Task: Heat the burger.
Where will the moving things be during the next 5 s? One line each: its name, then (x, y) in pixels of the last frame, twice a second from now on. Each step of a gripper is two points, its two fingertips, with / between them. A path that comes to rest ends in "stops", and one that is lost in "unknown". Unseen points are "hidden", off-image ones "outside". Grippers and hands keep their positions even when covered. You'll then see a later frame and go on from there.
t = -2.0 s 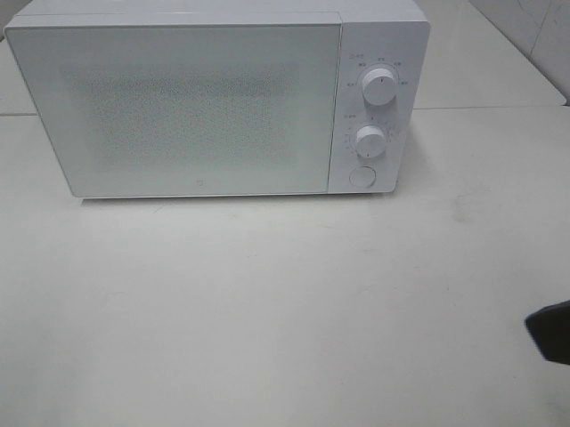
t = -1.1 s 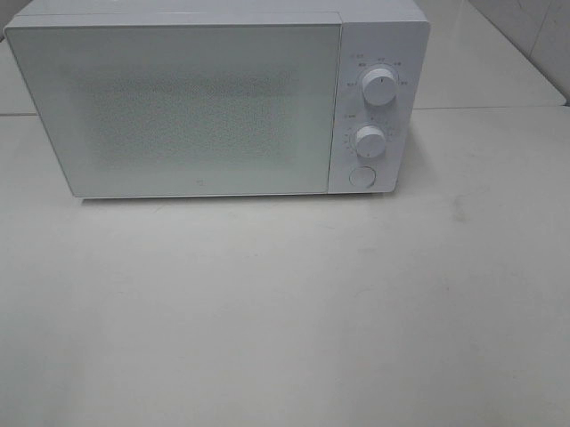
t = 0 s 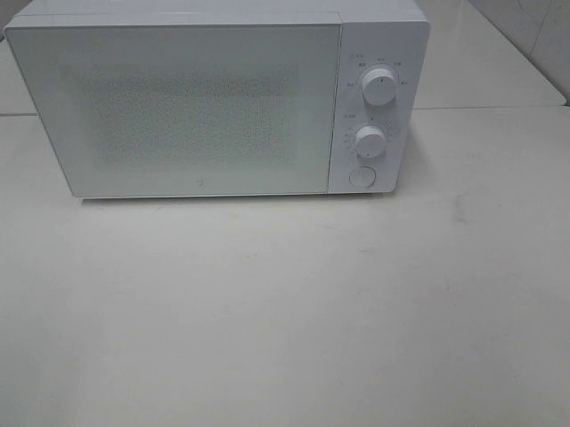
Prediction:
black robot gripper: outside outside outside outside (545, 100)/(549, 100) (515, 139)/(519, 139) (472, 182)/(476, 182) (406, 197)/(410, 197) (398, 196)/(402, 196) (397, 200)/(399, 203) (394, 203)/(394, 206)

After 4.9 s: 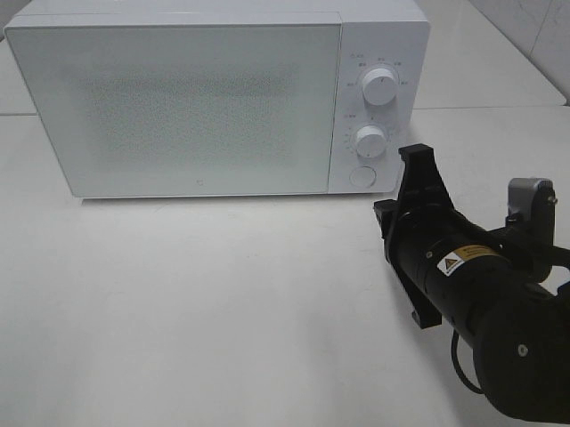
white microwave door: (184, 108) (184, 108) (184, 108) (184, 108) (184, 108) (184, 108) (184, 108) (184, 108) (173, 134) (136, 179) (129, 185)
black robot gripper: (396, 205)/(396, 208) (386, 195)/(386, 198) (376, 185)/(376, 188) (370, 180)/(370, 183) (367, 177)/(367, 180) (363, 178)/(363, 181) (366, 176)/(366, 180) (362, 175)/(362, 179) (359, 174)/(359, 178) (358, 175)/(358, 179) (351, 179)/(352, 183)

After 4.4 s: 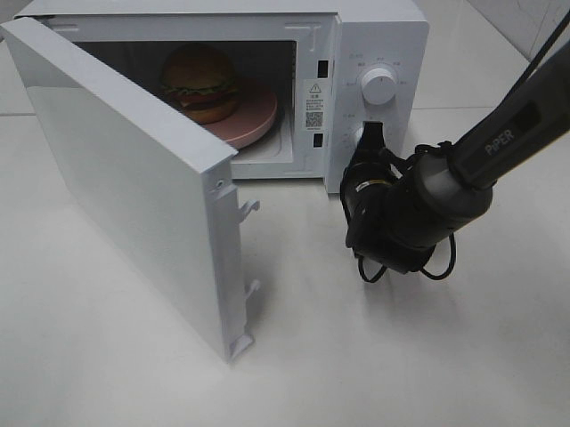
white microwave door: (138, 178) (130, 184) (122, 189) (116, 194) stops
black robot gripper: (359, 174)/(359, 178) (352, 178)/(353, 182) (346, 182)/(347, 186) (344, 187)/(348, 195) (364, 195)/(375, 229) (384, 204)/(403, 263) (407, 213)/(442, 278) (412, 205)/(456, 264) (387, 180)/(422, 252) (341, 151)/(368, 226) (298, 129)/(323, 196)

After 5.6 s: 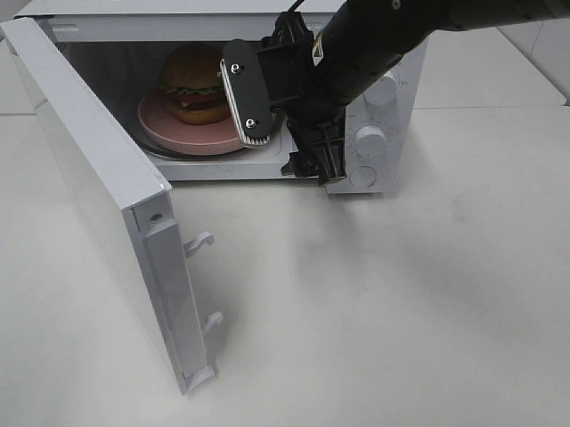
pink plate: (208, 117) (208, 117) (208, 117) (208, 117) (207, 118) (208, 118) (209, 116) (217, 124) (217, 126) (215, 127) (213, 128)
black robot gripper: (261, 111)/(281, 171) (236, 111)/(255, 167) (223, 117)/(236, 167) (215, 121)/(225, 165) (211, 134)/(216, 159) (213, 141)/(215, 154) (216, 141)/(218, 151) (233, 148)/(236, 158) (242, 149)/(245, 159) (249, 148)/(252, 158) (256, 147)/(258, 157)

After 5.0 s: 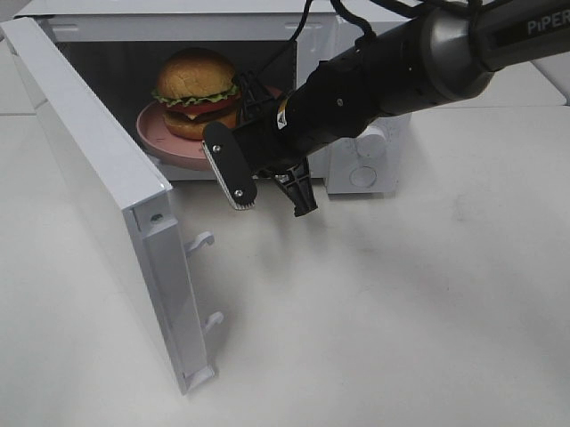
pink plate: (213, 128) (235, 145) (258, 162) (287, 176) (362, 211) (432, 236) (496, 225) (550, 194) (568, 181) hidden hidden
burger: (198, 94) (220, 109) (242, 124) (272, 134) (335, 161) (396, 177) (462, 160) (533, 132) (568, 127) hidden hidden
black robot gripper: (256, 147)/(258, 157) (284, 162)/(287, 174) (312, 178)/(315, 190) (348, 191)/(351, 206) (413, 250)/(420, 268) (477, 291)/(487, 313) (535, 284)/(543, 307) (565, 260)/(568, 283) outside outside outside

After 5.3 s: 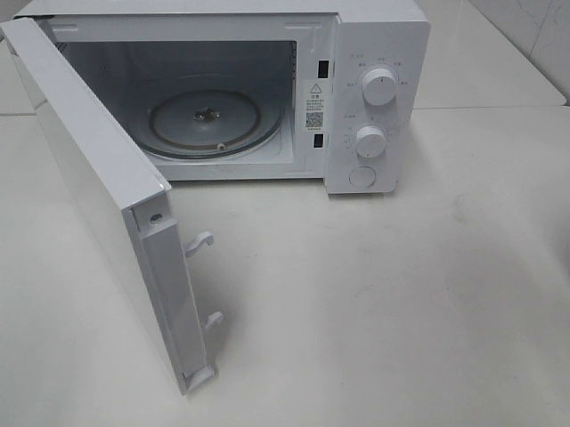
black robot gripper: outside outside outside (563, 290)/(559, 310) (548, 290)/(535, 317) (551, 275)/(509, 333) (566, 271)/(533, 336) outside outside outside outside

